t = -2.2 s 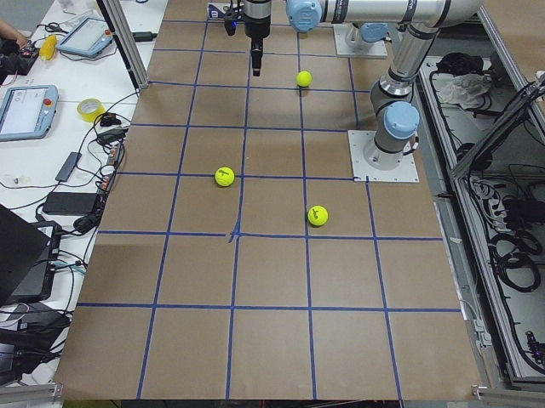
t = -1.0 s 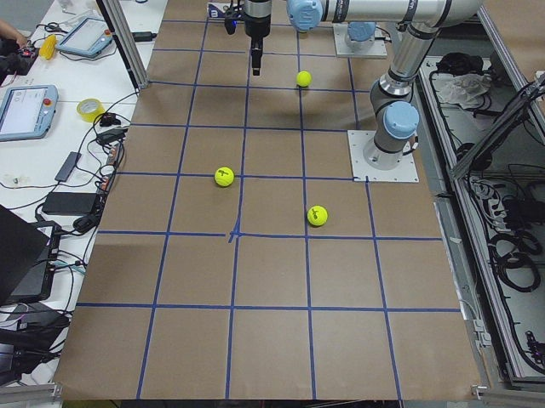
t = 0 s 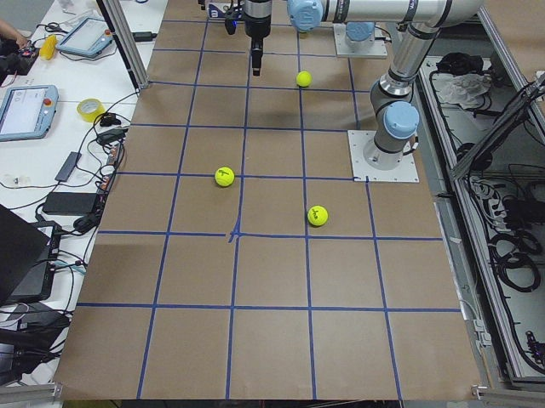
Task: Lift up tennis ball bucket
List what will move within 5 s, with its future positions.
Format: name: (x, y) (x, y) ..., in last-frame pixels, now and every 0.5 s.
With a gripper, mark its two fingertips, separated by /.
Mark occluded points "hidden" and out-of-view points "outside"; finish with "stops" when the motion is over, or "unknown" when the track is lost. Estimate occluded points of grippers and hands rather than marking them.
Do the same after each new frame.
clear tennis ball can: (224, 11) (224, 11) (224, 11) (223, 17) (221, 30) (219, 42) (225, 61) (233, 82) (235, 88) stops
left gripper: (203, 9)/(205, 1) (205, 12)/(208, 3) (207, 16)/(211, 5) (208, 23)/(214, 15) (207, 35)/(218, 34) (206, 47)/(222, 52) (212, 69)/(231, 74) (222, 95)/(242, 96) (217, 68)/(238, 69) (208, 29)/(229, 30) outside
right gripper: (256, 76)/(256, 63) (256, 76)/(256, 63) (256, 76)/(256, 63) (256, 76)/(256, 63) (254, 77)/(255, 64) (253, 78)/(254, 65) (254, 80)/(254, 67) (255, 82)/(255, 69) (255, 83)/(255, 70) (255, 84)/(255, 71) (245, 95)/(246, 82)

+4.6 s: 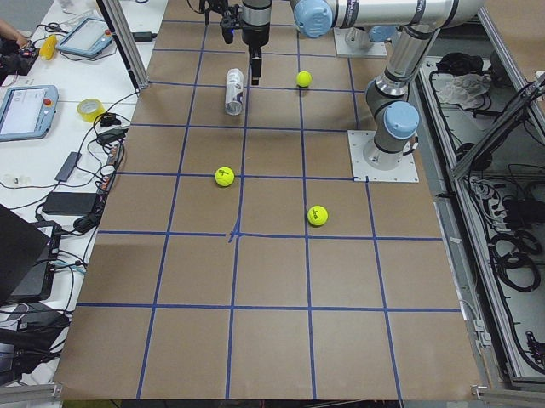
clear tennis ball can: (234, 91) (234, 91) (234, 91) (234, 91) (234, 91) (232, 90) (226, 88) (219, 87) (213, 87) (206, 86) (207, 85)
right gripper: (255, 84)/(255, 71) (243, 96)/(245, 83) (232, 109)/(234, 95) (231, 112)/(232, 99) (232, 113)/(233, 101) (231, 110)/(232, 101) (223, 102)/(224, 95) (216, 92)/(217, 87) (210, 83)/(211, 77) (203, 73)/(204, 68) (202, 69)/(204, 64)

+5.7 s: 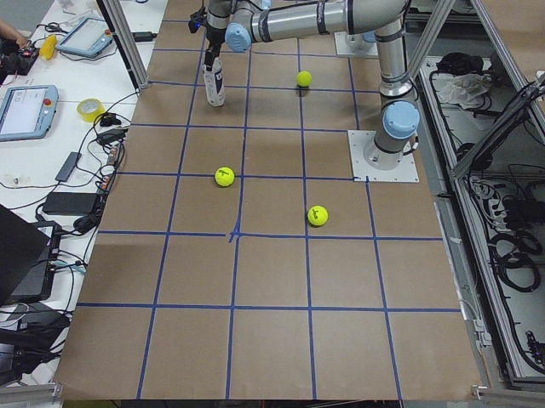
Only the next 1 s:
right gripper: (208, 71)/(209, 65) (211, 60)/(212, 51) (214, 49)/(215, 38)

